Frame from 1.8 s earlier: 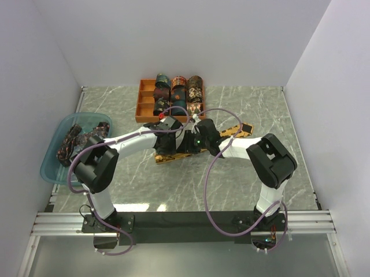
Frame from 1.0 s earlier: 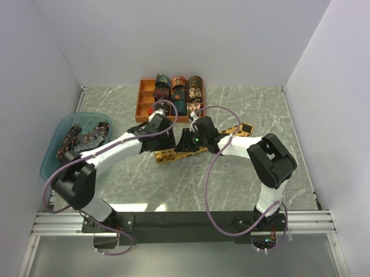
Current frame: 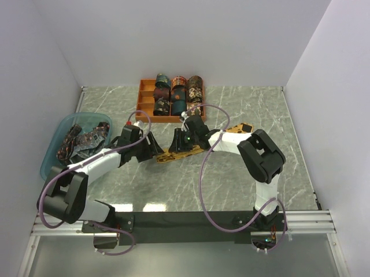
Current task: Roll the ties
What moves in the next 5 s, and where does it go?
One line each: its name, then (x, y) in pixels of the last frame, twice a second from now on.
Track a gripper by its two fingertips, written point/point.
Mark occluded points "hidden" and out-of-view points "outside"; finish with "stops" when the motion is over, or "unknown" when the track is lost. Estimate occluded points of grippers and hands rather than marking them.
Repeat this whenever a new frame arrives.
yellow patterned tie: (203, 144) (203, 144) (203, 144) (205, 144) (203, 145) (201, 146) (199, 146) (198, 147) (194, 147) stops
robot's left gripper: (152, 157)/(163, 152) (155, 160)/(165, 156) (158, 159)/(166, 155) (160, 158)/(166, 155) (159, 159)/(161, 158) (153, 160)/(155, 159) (150, 161)/(152, 160) (148, 159)/(151, 158) (142, 155)/(145, 155) (149, 153)/(151, 154) (154, 154)/(162, 157)
robot's right gripper: (169, 151)/(173, 151) (170, 153)/(173, 153) (169, 154)/(172, 153) (169, 154)/(172, 154) (175, 152)/(179, 152) (183, 152)/(187, 152) (183, 155)/(187, 155) (185, 155)/(191, 155) (197, 152)/(206, 152) (204, 154)/(213, 154) (205, 156)/(214, 156)

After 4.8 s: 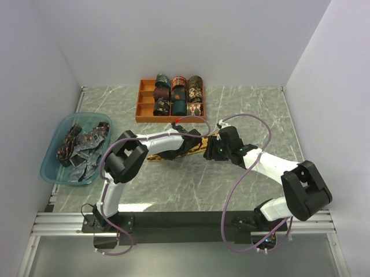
robot's left gripper: (153, 153)/(159, 155) (159, 154)/(167, 157) (161, 150)/(171, 152) (159, 145)/(174, 147) (148, 138)/(164, 144) (155, 142)/(166, 154) (156, 144)/(166, 157) (160, 148)/(167, 160) (163, 152)/(168, 160) (165, 158)/(168, 163) (161, 156)/(169, 169)
robot's right gripper: (204, 155)/(214, 155) (204, 155)/(212, 156) (200, 152)/(206, 152) (196, 152)/(202, 153) (200, 147)/(207, 147) (202, 147)/(214, 147) (204, 148)/(217, 148) (203, 150)/(216, 150) (203, 152)/(216, 153) (203, 151)/(216, 152) (201, 148)/(213, 148)

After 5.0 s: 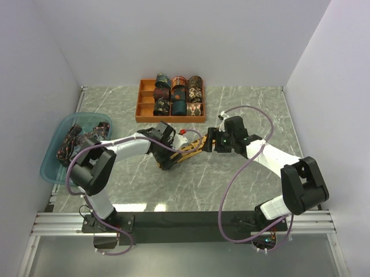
yellow patterned tie: (194, 147) (194, 148) (194, 148) (194, 148) (195, 148) (196, 148) (196, 148) (195, 149) (191, 152) (186, 155) (182, 157)
robot's left gripper: (162, 156)/(170, 168) (153, 143)/(167, 151) (142, 163)/(156, 157) (148, 162)/(160, 156) (151, 164)/(162, 157) (155, 164)/(164, 159) (159, 162)/(163, 160) (160, 163)/(162, 161) (157, 167)/(160, 166) (149, 165)/(152, 163) (139, 157)/(143, 157)
robot's right gripper: (202, 149)/(214, 149) (187, 145)/(197, 144) (166, 152)/(175, 150) (163, 155)/(168, 155) (166, 159)/(170, 160) (167, 158)/(171, 159) (167, 159)/(171, 159) (175, 148)/(181, 148) (189, 149)/(196, 148) (190, 155)/(192, 155) (182, 163)/(185, 162)

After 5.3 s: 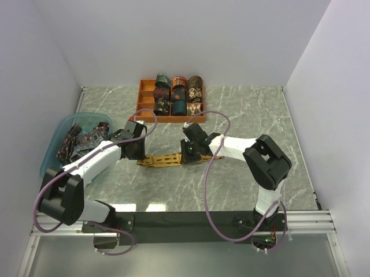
yellow patterned tie: (180, 159) (179, 158) (179, 157) (180, 156) (181, 156) (182, 155) (182, 155) (182, 155) (182, 155) (185, 155) (187, 155)
robot's left gripper: (140, 158)/(143, 158) (142, 159)/(145, 160) (140, 158)/(144, 158) (141, 157)/(144, 158) (146, 156)/(150, 158) (152, 156)/(161, 160) (157, 153)/(169, 157) (145, 143)/(161, 142) (125, 148)/(140, 144) (128, 149)/(142, 147) (135, 149)/(148, 148)
robot's right gripper: (182, 163)/(185, 162) (181, 162)/(184, 162) (181, 163)/(187, 162) (188, 162)/(198, 161) (198, 161)/(207, 161) (198, 161)/(208, 161) (196, 160)/(205, 160) (185, 155)/(193, 154) (183, 158)/(191, 157) (195, 157)/(203, 155) (192, 157)/(200, 155)

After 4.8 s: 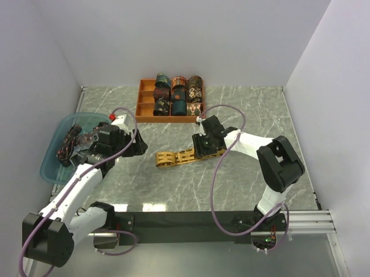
yellow patterned tie: (188, 155) (184, 155) stops
robot's left gripper: (133, 147)/(147, 146) (139, 150)/(152, 149) (144, 156)/(156, 153) (146, 159)/(158, 153) (147, 160)/(158, 154) (145, 161)/(157, 155) (132, 153)/(147, 147) (123, 149)/(141, 145) (142, 139)/(157, 150) (150, 145)/(157, 164) (153, 146)/(157, 164)
robot's right gripper: (195, 157)/(203, 155) (187, 157)/(194, 155) (182, 157)/(190, 155) (179, 156)/(186, 154) (174, 156)/(181, 154) (170, 156)/(177, 154) (166, 150)/(175, 143) (158, 157)/(164, 145) (187, 167)/(198, 155) (198, 176)/(210, 165) (198, 175)/(210, 165)

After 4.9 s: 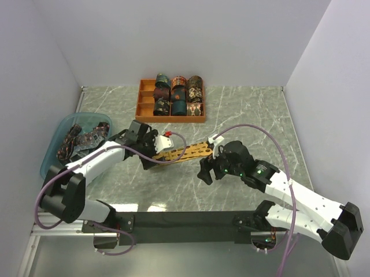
robot's left gripper: (152, 147)/(157, 165) (154, 148)/(158, 165) (156, 151)/(159, 167) (158, 154)/(161, 166) (158, 154)/(161, 164) (154, 133)/(164, 147) (133, 142)/(150, 140) (135, 159)/(149, 152) (140, 159)/(153, 152) stops
robot's right gripper: (198, 175)/(210, 164) (197, 177)/(209, 166) (197, 177)/(208, 167) (197, 177)/(208, 167) (196, 178)/(207, 167) (188, 169)/(200, 161) (163, 152)/(174, 151) (157, 154)/(163, 155) (154, 155)/(160, 155) (157, 152)/(162, 152) (164, 150)/(170, 150)

